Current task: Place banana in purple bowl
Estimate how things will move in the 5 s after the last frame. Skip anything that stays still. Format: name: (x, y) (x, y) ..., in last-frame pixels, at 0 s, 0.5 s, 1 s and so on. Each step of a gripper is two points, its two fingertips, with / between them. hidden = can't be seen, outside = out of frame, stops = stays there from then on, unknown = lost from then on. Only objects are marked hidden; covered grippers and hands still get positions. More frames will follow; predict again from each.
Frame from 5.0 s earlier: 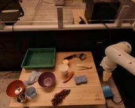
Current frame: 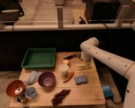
robot's right gripper: (87, 68)/(80, 57) (87, 69)/(80, 58) (87, 69)/(80, 59) (85, 70)/(79, 59) (84, 70)/(78, 60) (84, 71)/(77, 61) (84, 71)/(77, 62) (83, 71)/(77, 63) (80, 69)/(79, 67) (80, 68)/(79, 67) (80, 67)/(79, 66)

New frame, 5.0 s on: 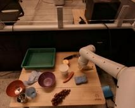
peeled banana: (85, 68) (83, 69) (81, 69) (79, 69) (77, 70) (75, 70) (73, 70) (71, 71) (69, 71) (67, 71) (65, 72)
white cup: (64, 70) (63, 70) (62, 70) (62, 71) (61, 71) (60, 71) (60, 71) (59, 71) (58, 72) (57, 72) (57, 72)
robot's right gripper: (80, 67)/(79, 66) (78, 66)/(77, 65) (77, 66)/(75, 65) (75, 66)/(74, 65) (71, 65)/(71, 65) (70, 66)/(69, 65) (69, 66)/(68, 66) (68, 67)/(67, 66) (66, 67)/(66, 67) (64, 68)/(63, 68) (62, 68)/(61, 68)

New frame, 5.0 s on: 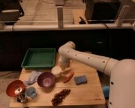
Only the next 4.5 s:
peeled banana: (65, 72) (63, 72) (61, 73) (58, 73) (56, 74) (53, 74) (51, 75) (49, 75) (46, 76) (44, 76)
robot's right gripper: (62, 68)/(61, 68) (61, 68)/(61, 67) (63, 64)/(62, 63) (59, 63)/(58, 63) (57, 63)/(56, 63) (53, 65)/(52, 65) (50, 68)/(49, 67) (49, 69)/(48, 69) (48, 71)/(47, 71) (45, 74)/(44, 75)

